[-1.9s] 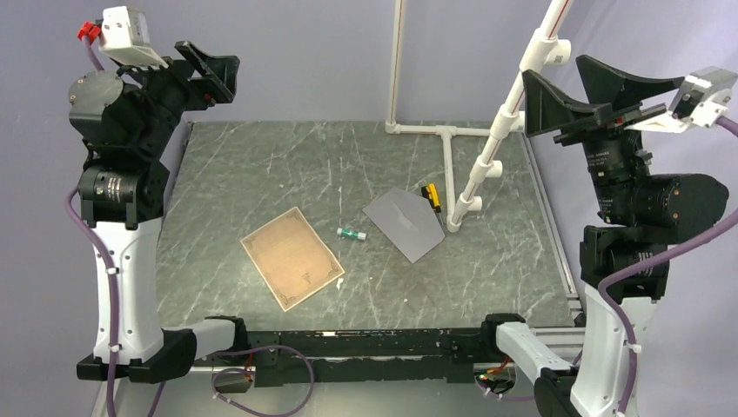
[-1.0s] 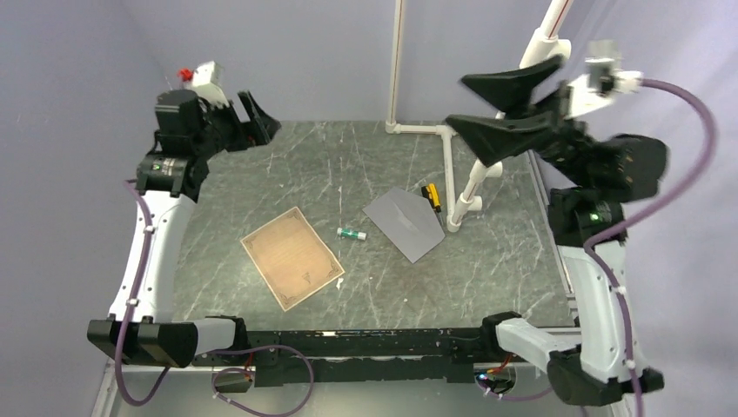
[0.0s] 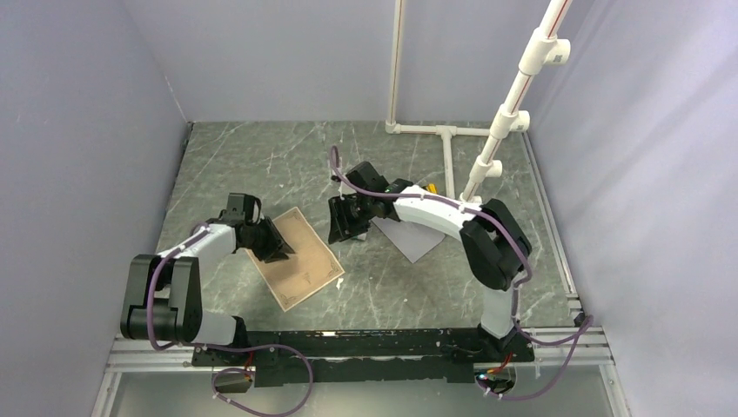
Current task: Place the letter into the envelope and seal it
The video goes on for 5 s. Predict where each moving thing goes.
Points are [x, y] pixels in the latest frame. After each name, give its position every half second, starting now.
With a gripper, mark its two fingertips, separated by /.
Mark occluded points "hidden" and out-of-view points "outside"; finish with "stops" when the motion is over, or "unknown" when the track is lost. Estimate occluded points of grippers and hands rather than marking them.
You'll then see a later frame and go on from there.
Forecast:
tan paper letter: [292, 258] [292, 262] [293, 264] [293, 265] [291, 266] [284, 266] [287, 255] [315, 176] [322, 179] [326, 203] [329, 212]
robot's left gripper: [286, 257]/[292, 252] [288, 263]/[294, 257] [280, 263]/[297, 248] [276, 285]/[283, 279] [276, 289]/[280, 284] [275, 279]/[280, 274] [266, 247]/[279, 235] [252, 136]/[276, 130] [276, 122]/[297, 139] [297, 132]/[306, 162] [308, 166]/[310, 187]
robot's right gripper: [330, 242]/[339, 240] [324, 255]/[339, 253] [321, 255]/[337, 253] [318, 260]/[333, 258] [315, 264]/[325, 264] [315, 258]/[315, 258] [322, 247]/[322, 247] [332, 190]/[333, 189] [338, 189]/[339, 188] [350, 210]/[350, 209] [355, 216]/[355, 215]

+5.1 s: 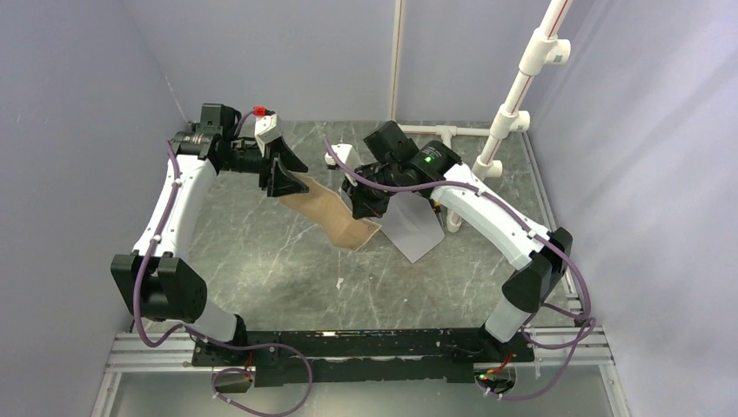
tan paper letter: [330, 212] [326, 214] [326, 219] [327, 220] [328, 213] [326, 205] [323, 194] [327, 195] [331, 198] [337, 187] [358, 195]
robot's left gripper: [308, 170]/[309, 188] [306, 175]/[307, 183] [305, 169]/[307, 192] [305, 170]/[308, 195] [310, 178]/[313, 202] [309, 190]/[310, 191] [308, 182]/[308, 182] [310, 181]/[310, 181] [313, 182]/[313, 182] [310, 156]/[319, 189] [320, 160]/[326, 184]
robot's right gripper: [355, 216]/[355, 216] [354, 212]/[354, 212] [354, 211]/[354, 211] [354, 211]/[354, 211] [352, 206]/[352, 206] [351, 205]/[352, 204] [360, 194]/[379, 173] [355, 202]/[366, 179] [367, 203]/[367, 203] [367, 183]/[367, 183] [372, 199]/[372, 199]

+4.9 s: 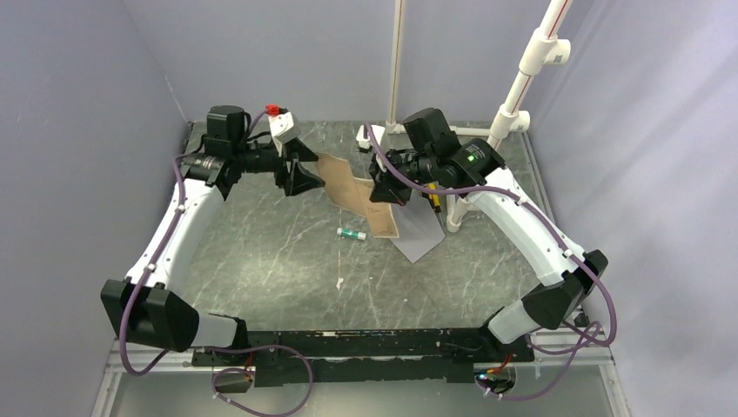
tan paper letter: [359, 195] [356, 202] [353, 207] [355, 213] [353, 215] [349, 215] [340, 201] [333, 187] [340, 206] [338, 211] [343, 206]
robot's left gripper: [318, 159]/[325, 183] [322, 160]/[328, 186] [329, 171]/[330, 181] [332, 174]/[331, 193] [332, 174]/[332, 195] [329, 182]/[329, 191] [327, 176]/[327, 176] [327, 164]/[327, 164] [330, 182]/[330, 182] [328, 187]/[328, 187] [312, 148]/[323, 179]
robot's right gripper: [372, 199]/[372, 198] [370, 203]/[371, 203] [369, 205]/[369, 204] [367, 208]/[368, 208] [366, 213]/[366, 213] [365, 215]/[365, 214] [356, 224]/[360, 202] [340, 190]/[349, 169] [345, 197]/[354, 174] [349, 207]/[349, 207] [357, 197]/[357, 196]

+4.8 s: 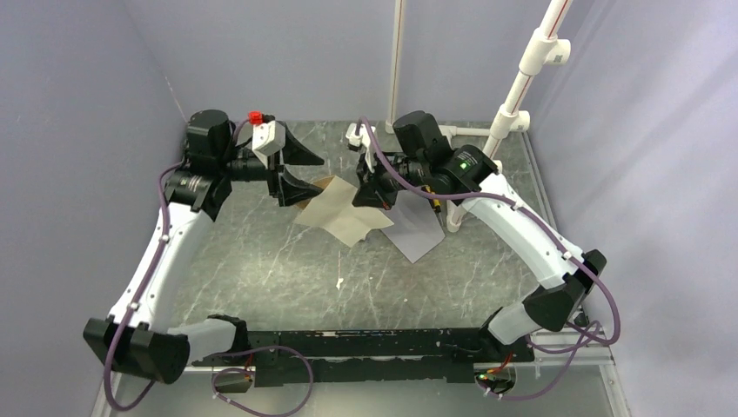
tan paper letter: [341, 211] [343, 200] [338, 215] [338, 217] [341, 209] [339, 157] [335, 152] stops
robot's left gripper: [324, 162]/[326, 191] [311, 140]/[325, 170] [328, 170]/[328, 186] [328, 182]/[328, 182] [323, 156]/[327, 185] [311, 126]/[327, 147] [326, 133]/[330, 145] [329, 135]/[330, 136] [331, 137]/[331, 137] [334, 137]/[334, 137] [343, 138]/[343, 138]
robot's right gripper: [354, 202]/[354, 202] [356, 192]/[356, 191] [350, 207]/[350, 206] [348, 209]/[350, 202] [351, 198]/[351, 197] [357, 158]/[358, 157] [354, 145]/[355, 144] [349, 145]/[349, 144] [336, 162]/[350, 137] [368, 137]/[389, 116] [343, 178]/[351, 158]

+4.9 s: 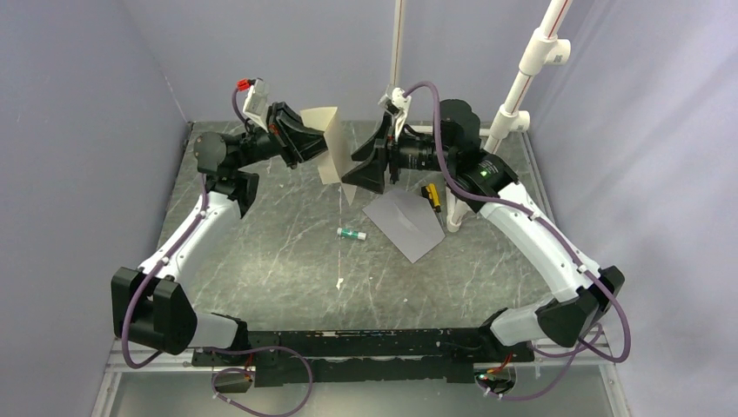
tan paper letter: [330, 150] [331, 156] [328, 156] [342, 146] [347, 137] [345, 131] [346, 132] [348, 122] [351, 91] [351, 74] [351, 97]
robot's left gripper: [342, 137]/[342, 137] [344, 142]/[344, 142] [344, 142]/[344, 144] [336, 142]/[339, 167] [336, 139]/[340, 165] [342, 145]/[344, 172] [344, 161]/[344, 161] [342, 168]/[343, 174] [346, 116]/[352, 130] [340, 105]/[341, 117] [341, 122]/[341, 122]
robot's right gripper: [343, 177]/[351, 156] [339, 174]/[343, 159] [338, 166]/[338, 166] [350, 159]/[350, 159] [352, 153]/[352, 153] [350, 146]/[350, 146] [347, 143]/[347, 141] [354, 115]/[354, 115] [369, 68]/[369, 68] [377, 59]/[377, 59] [384, 78]/[385, 76]

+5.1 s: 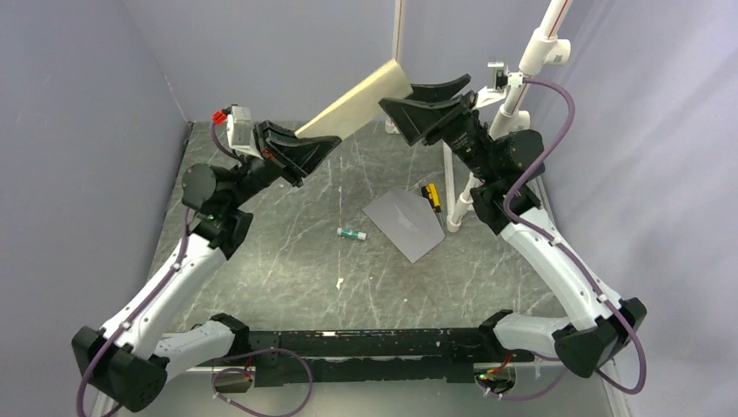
tan paper letter: [352, 106] [353, 152] [354, 198] [357, 231] [363, 223] [410, 205] [423, 205] [421, 210] [412, 222] [398, 234] [387, 234]
grey envelope: [406, 223] [406, 223] [406, 223] [406, 223] [406, 223] [406, 223] [405, 224] [404, 224] [399, 231] [388, 239] [379, 243]
green and white glue stick: [352, 234] hidden hidden hidden [352, 234] [352, 234] [352, 234] [352, 234] [352, 233] [345, 240] [336, 248]
robot's left gripper: [339, 135]/[339, 135] [332, 208]/[332, 208] [333, 230]/[333, 230] [333, 236]/[333, 236] [326, 209]/[333, 237] [314, 202]/[334, 201] [339, 235]/[354, 226] [344, 237]/[358, 229] [333, 247]/[349, 239] [326, 246]/[341, 238] [323, 250]/[339, 241]
robot's right gripper: [382, 98]/[394, 84] [377, 182]/[390, 152] [371, 241]/[368, 205] [357, 245]/[354, 221] [355, 221]/[355, 220] [404, 189]/[404, 188] [413, 193]/[414, 193] [415, 202]/[416, 202] [408, 222]/[408, 222] [390, 233]/[391, 233] [388, 227]/[388, 227]

